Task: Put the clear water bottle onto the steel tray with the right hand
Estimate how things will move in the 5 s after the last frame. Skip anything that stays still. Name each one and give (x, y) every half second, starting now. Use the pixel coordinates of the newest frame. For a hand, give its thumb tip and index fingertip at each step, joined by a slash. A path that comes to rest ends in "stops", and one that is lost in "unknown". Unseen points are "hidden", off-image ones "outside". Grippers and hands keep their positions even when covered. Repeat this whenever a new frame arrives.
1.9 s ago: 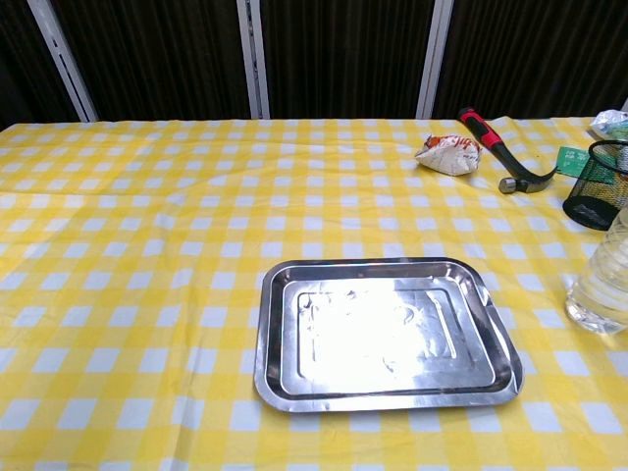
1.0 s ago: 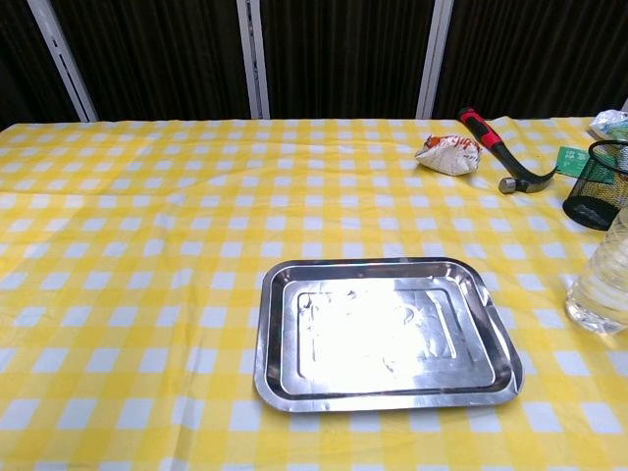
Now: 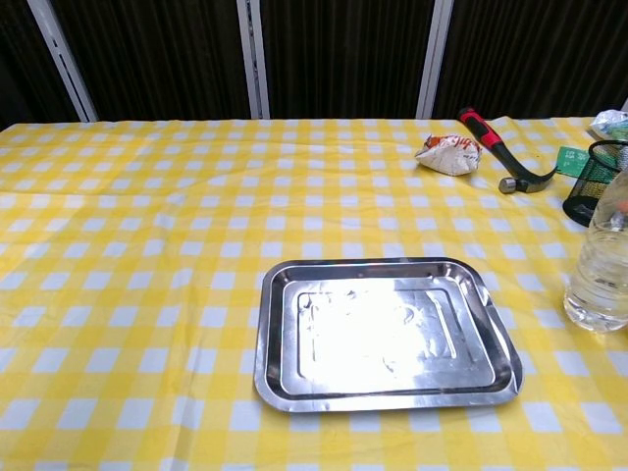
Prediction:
clear water bottle: (615, 238) (621, 248) (622, 234) (562, 211) (488, 202) (540, 71) (548, 74) (545, 129) (580, 80) (583, 120) (506, 169)
right robot hand: outside outside (595, 235)/(600, 210) (516, 236)/(519, 208) (421, 250)/(426, 220) outside (471, 158)/(474, 133) (479, 177)/(482, 151) (532, 93)/(536, 65) (531, 149)/(534, 122) (438, 224)/(441, 195)

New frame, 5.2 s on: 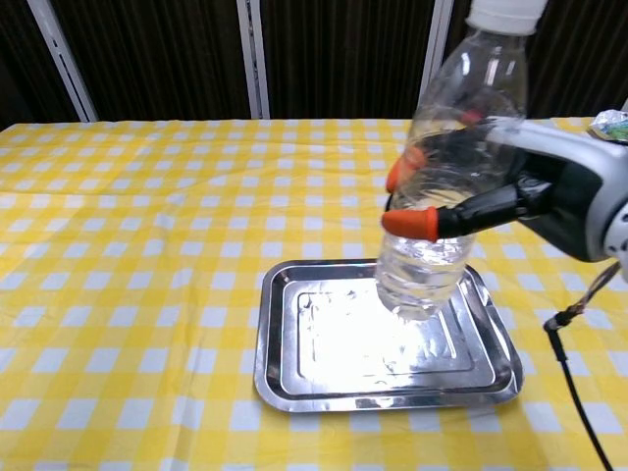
clear water bottle: (455, 165) (400, 169) (595, 219) (563, 183) (461, 162) (573, 174) (543, 192) (424, 220) (434, 236) (430, 248) (422, 254)
right robot hand: (383, 221)/(388, 188) (329, 236)/(340, 201) outside (526, 199)/(526, 168) (395, 219)/(400, 185) (513, 213)/(515, 186) (478, 242)/(480, 212) (368, 270)/(376, 238) (380, 275)/(390, 246) (378, 282)/(388, 250) (378, 307)/(380, 252)

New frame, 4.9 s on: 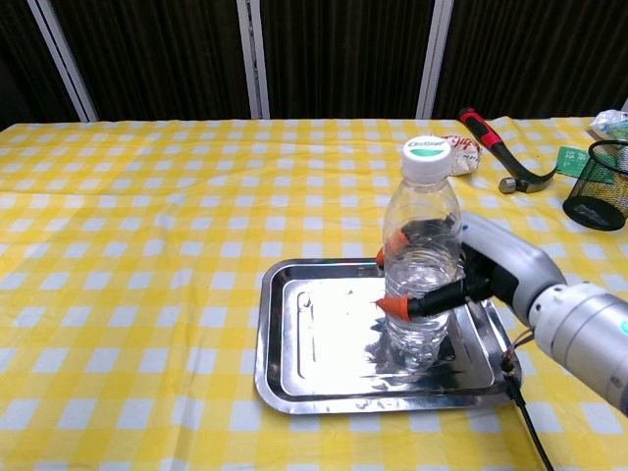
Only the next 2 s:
clear water bottle: (421, 254) (426, 254) (461, 255) stops
right robot hand: (376, 302)/(378, 262) (384, 319)/(387, 223) (495, 297)/(482, 201) outside outside

